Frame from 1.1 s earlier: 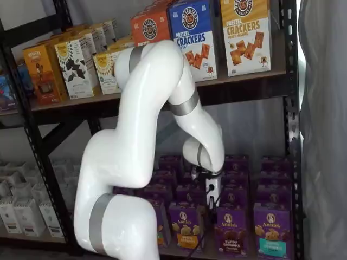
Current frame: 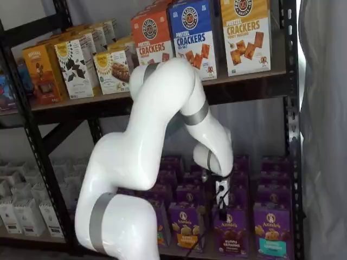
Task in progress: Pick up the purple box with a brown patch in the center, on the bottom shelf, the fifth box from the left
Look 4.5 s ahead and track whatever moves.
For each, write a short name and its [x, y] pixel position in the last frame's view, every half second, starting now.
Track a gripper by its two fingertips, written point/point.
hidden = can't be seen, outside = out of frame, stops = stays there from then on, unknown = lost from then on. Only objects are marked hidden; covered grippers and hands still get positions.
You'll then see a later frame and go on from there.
purple box of chocolate Bunny Grahams: [231, 231] [231, 231] [231, 231] [231, 231] [231, 231] [231, 231] [231, 231] [229, 234] [223, 238] [217, 239]
gripper: [223, 218]/[225, 200] [225, 222]/[227, 204] [226, 225]/[228, 207] [226, 226]/[228, 210] [226, 225]/[227, 212] [226, 224]/[227, 215] [226, 224]/[227, 216] [225, 226]/[225, 219] [219, 230]/[220, 222] [211, 228]/[212, 221]

